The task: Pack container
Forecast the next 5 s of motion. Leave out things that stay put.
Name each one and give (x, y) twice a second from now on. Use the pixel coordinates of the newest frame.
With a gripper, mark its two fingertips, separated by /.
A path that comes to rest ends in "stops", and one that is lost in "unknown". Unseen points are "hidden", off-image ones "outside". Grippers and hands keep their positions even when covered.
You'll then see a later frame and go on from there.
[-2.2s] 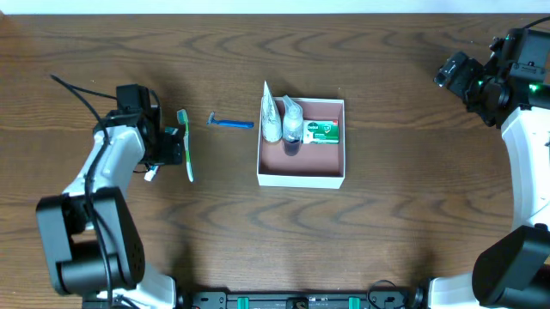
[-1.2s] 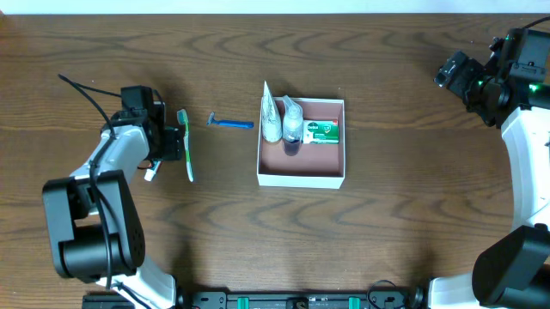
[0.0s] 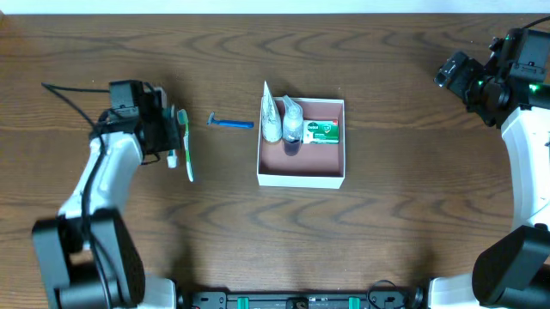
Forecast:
teal toothpaste tube: (171, 136) (216, 125) (280, 149) hidden hidden (300, 166) stops
robot's left gripper: (170, 133)/(176, 133) (218, 123)/(222, 124) (276, 149)/(280, 152) (304, 146)/(307, 150) (302, 140)/(307, 159) (297, 114)/(313, 156) (243, 105)/(287, 140) (156, 113)/(203, 109) (164, 148)/(203, 140) (163, 149)/(202, 139) (169, 150)/(206, 141)

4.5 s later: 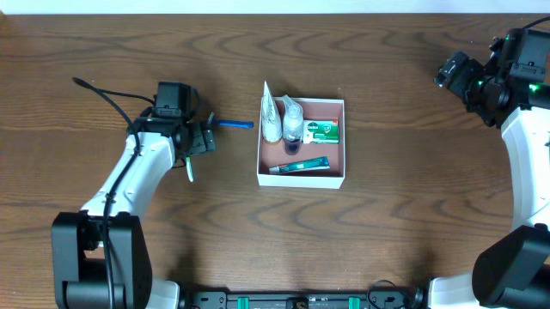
green and white toothbrush: (187, 145) (187, 145) (187, 145) (188, 144) (191, 130) (195, 98) (237, 109) (289, 131) (306, 147) (299, 160) (292, 165)
robot's left gripper: (163, 149)/(202, 139) (169, 150)/(206, 141) (173, 150)/(206, 144) (184, 147)/(195, 145) (189, 145)/(190, 145) (192, 99)/(192, 99) (254, 108)/(255, 109) (306, 139)/(306, 140) (309, 139)/(309, 140) (293, 145)/(294, 150) (301, 130)/(305, 160)

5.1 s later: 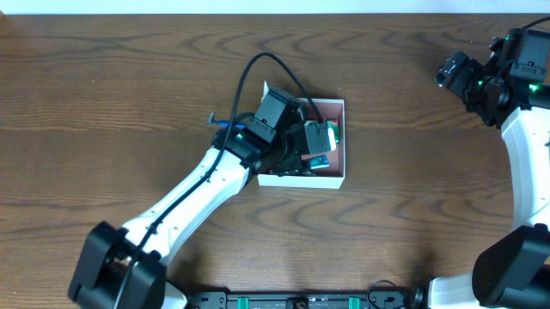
blue disposable razor: (230, 123) hidden (230, 123) (230, 123) (230, 123) (230, 123) (230, 121) (230, 118) (230, 111) (228, 99) (225, 72)
robot's left gripper: (302, 126)/(308, 159) (259, 106)/(288, 139) (167, 104)/(213, 92) (186, 118)/(223, 103) (196, 126)/(226, 110) (207, 138)/(230, 116) (212, 134)/(233, 112) (208, 124)/(217, 113) (211, 115)/(212, 113) (209, 93)/(210, 92) (190, 67)/(192, 66)

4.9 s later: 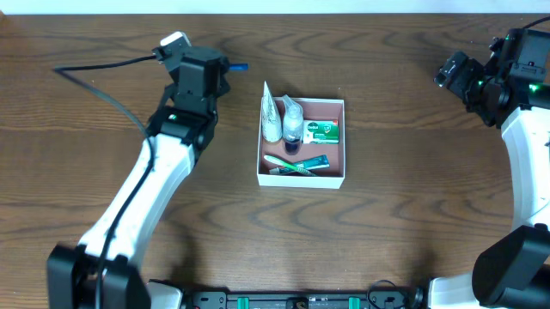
blue disposable razor: (220, 68) (244, 89) (266, 114) (285, 139) (299, 152) (301, 155) (291, 172) stops
robot's left gripper: (194, 68)/(196, 67) (214, 84)/(216, 83) (242, 113)/(244, 112) (263, 140)/(265, 139) (271, 155)/(273, 154) (268, 159)/(283, 149) (263, 161)/(288, 144) (209, 145)/(258, 134) (157, 149)/(212, 162) (170, 161)/(220, 181) (167, 155)/(215, 160)

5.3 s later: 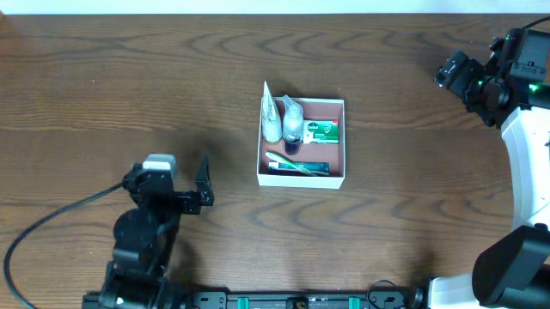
robot's left gripper: (155, 153)/(203, 156) (134, 161)/(184, 160) (142, 165)/(190, 166) (152, 174)/(197, 174) stops
robot's right gripper: (439, 70)/(473, 96) (439, 70)/(473, 96) (439, 70)/(473, 96) (439, 70)/(473, 96) (440, 70)/(473, 96) (439, 70)/(473, 96) (422, 56)/(463, 76) (434, 109)/(482, 120) (421, 145)/(467, 145) (403, 166)/(452, 156) (389, 171)/(436, 162)

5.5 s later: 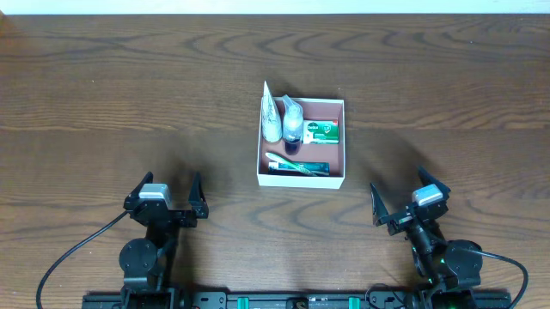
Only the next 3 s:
robot's right gripper: (372, 184)/(416, 168) (384, 178)/(430, 169) stops

